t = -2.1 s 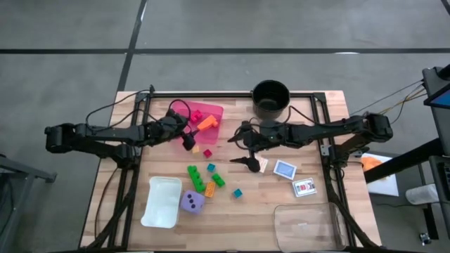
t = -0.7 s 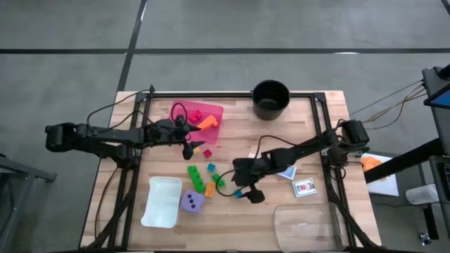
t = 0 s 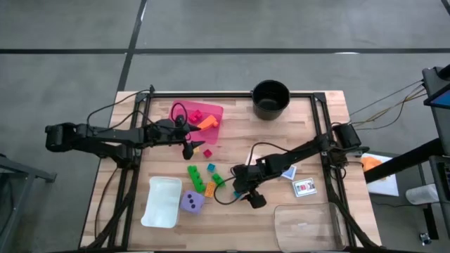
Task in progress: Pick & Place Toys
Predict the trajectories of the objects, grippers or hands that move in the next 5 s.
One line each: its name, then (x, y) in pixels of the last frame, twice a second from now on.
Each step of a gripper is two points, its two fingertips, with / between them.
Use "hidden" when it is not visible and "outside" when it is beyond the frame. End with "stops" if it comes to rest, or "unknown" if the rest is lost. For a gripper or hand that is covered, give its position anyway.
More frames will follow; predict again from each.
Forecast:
small teal block: (238, 193) (238, 193) hidden hidden hidden (220, 170) (210, 140) (209, 138) (207, 137) (206, 138) (206, 124)
robot's left gripper: (201, 130)/(205, 142) (201, 130)/(205, 142) (201, 130)/(205, 142) (201, 130)/(205, 142) (201, 130)/(205, 143) (201, 129)/(205, 141) (194, 122)/(197, 136) (189, 121)/(193, 134) stops
robot's right gripper: (241, 200)/(237, 191) (241, 199)/(237, 190) (240, 198)/(236, 187) (240, 200)/(234, 185) (240, 199)/(233, 183) (225, 184)/(220, 167) (212, 155)/(209, 138) (210, 148)/(208, 133) (208, 151)/(206, 136) (206, 154)/(204, 138) (207, 133)/(209, 117)

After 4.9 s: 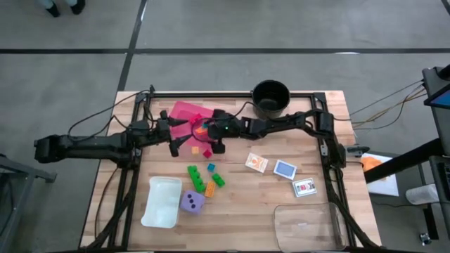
robot's left gripper: (189, 122)/(193, 135) (191, 121)/(197, 133) (195, 116)/(203, 127) (188, 113)/(198, 122) (184, 114)/(193, 124) (186, 124)/(191, 137) stops
robot's right gripper: (204, 138)/(206, 122) (201, 133)/(204, 117) (198, 137)/(201, 120) (198, 138)/(201, 122) (199, 149)/(199, 132) (201, 159)/(197, 142) (220, 167)/(215, 150) (220, 181)/(217, 164) (219, 187)/(219, 170) (219, 186)/(221, 170) (220, 182)/(222, 171)

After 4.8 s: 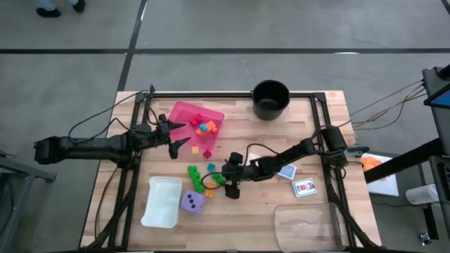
short green brick: (218, 179) (219, 175) (219, 172) (214, 169) (211, 155) (209, 132) (206, 133) (205, 141) stops
robot's right gripper: (220, 184)/(222, 169) (222, 178)/(222, 174) (224, 176)/(224, 172) (215, 177)/(215, 173) (215, 158)/(215, 154) (212, 133)/(213, 130) (206, 135)/(207, 126) (203, 142)/(202, 127) (210, 142)/(210, 125) (239, 143)/(238, 126) (263, 146)/(263, 129)

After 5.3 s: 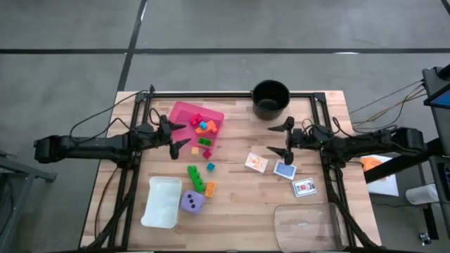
light orange brick: (210, 189) (210, 189) (210, 189) (210, 189) (210, 189) (217, 191) (223, 193) stops
white plastic bin: (162, 202) (162, 202) (162, 202) (162, 202) (162, 202) (161, 203) (161, 203) (160, 203) (157, 197) stops
robot's left gripper: (187, 127)/(192, 139) (194, 141)/(196, 154) (197, 151)/(196, 166) (199, 154)/(193, 168) (198, 159)/(189, 171) (197, 164)/(188, 174) (197, 164)/(187, 175) (201, 166)/(191, 176) (200, 167)/(191, 176) (197, 170)/(193, 174) (193, 167)/(189, 171)

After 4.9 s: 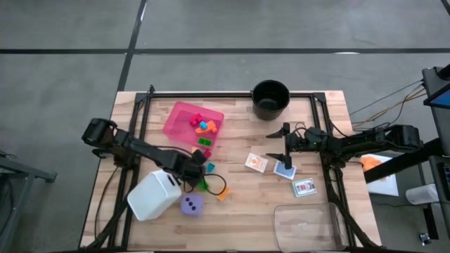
long green brick: (198, 179) (195, 169) (198, 170) (202, 165) (206, 159) (207, 142) (204, 126) (200, 124) (194, 126) hidden hidden
robot's left gripper: (196, 168)/(191, 172) (188, 156)/(185, 161) (189, 159)/(187, 165) (198, 161)/(199, 167) (210, 159)/(211, 165) (209, 141)/(211, 147) (202, 126)/(204, 131) (188, 125)/(191, 130) (184, 125)/(188, 134) (190, 122)/(195, 133) (211, 131)/(214, 143)

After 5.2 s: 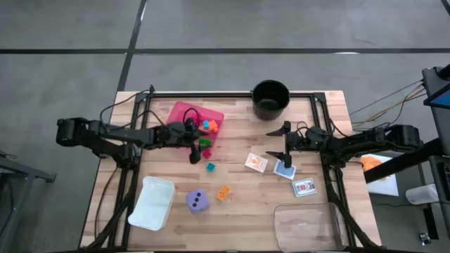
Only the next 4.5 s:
light orange brick: (223, 193) (223, 193) (223, 193) (223, 193) hidden hidden hidden hidden hidden (232, 174)
robot's left gripper: (210, 136)/(212, 147) (213, 151)/(214, 163) (221, 163)/(222, 176) (228, 178)/(231, 190) (223, 183)/(228, 195) (222, 184)/(227, 195) (217, 184)/(222, 194) (217, 188)/(218, 192) (234, 185)/(234, 190) (235, 172)/(236, 177)

